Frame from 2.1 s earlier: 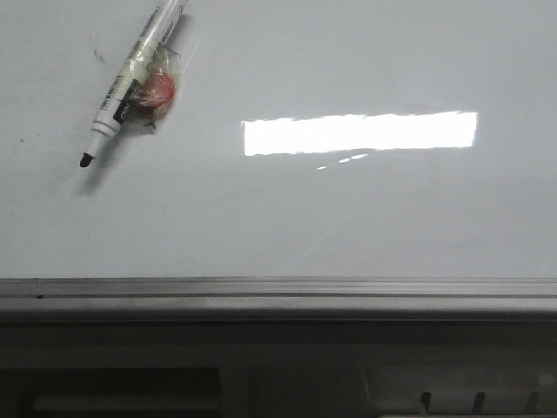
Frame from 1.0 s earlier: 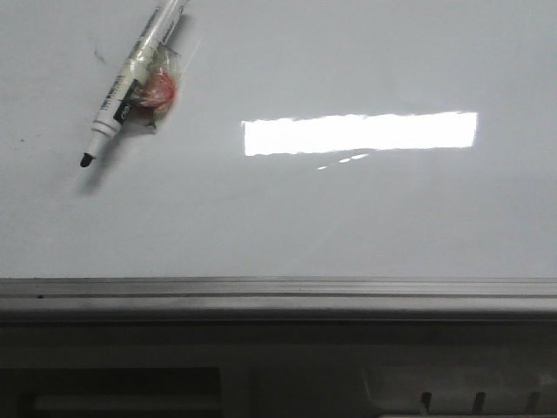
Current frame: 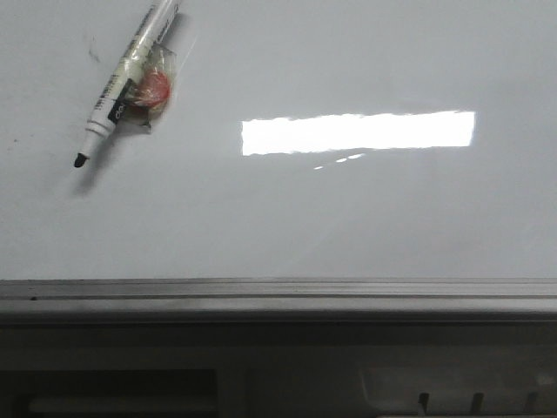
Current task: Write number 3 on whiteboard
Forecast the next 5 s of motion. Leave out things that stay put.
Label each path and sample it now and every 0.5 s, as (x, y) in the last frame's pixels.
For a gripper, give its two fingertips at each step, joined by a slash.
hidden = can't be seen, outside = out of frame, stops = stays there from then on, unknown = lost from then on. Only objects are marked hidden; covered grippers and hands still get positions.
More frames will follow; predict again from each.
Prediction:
white marker with taped red magnet: (133, 77) (136, 77) (138, 77) hidden hidden hidden hidden hidden hidden (226, 7) (261, 21)

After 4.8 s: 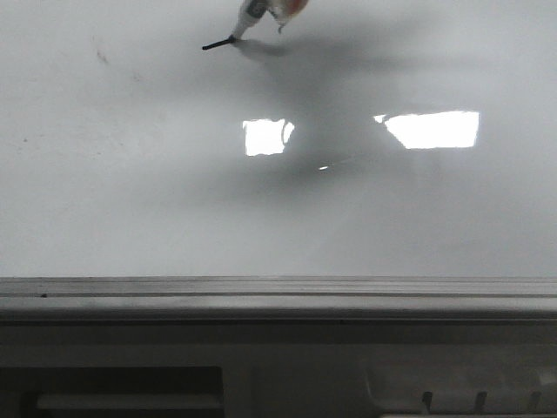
white marker with taped red magnet: (271, 6) (246, 43) (264, 62) (255, 114) (199, 185) hidden hidden hidden hidden hidden (10, 13)
right gripper: outside (228, 33)/(265, 28) (255, 36)/(292, 31) (243, 88)/(283, 83) (184, 163)/(228, 158) outside outside outside outside outside outside

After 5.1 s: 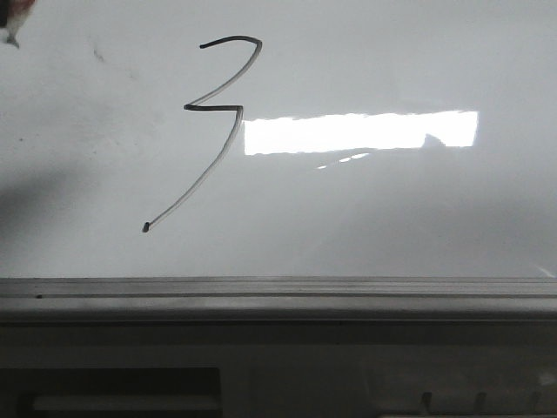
white marker with taped red magnet: (10, 13) (45, 54) (71, 49) (84, 58) stops
left gripper: outside (72, 60)/(44, 81) (96, 53)/(70, 74) (127, 36)/(83, 63) outside outside outside outside outside outside outside

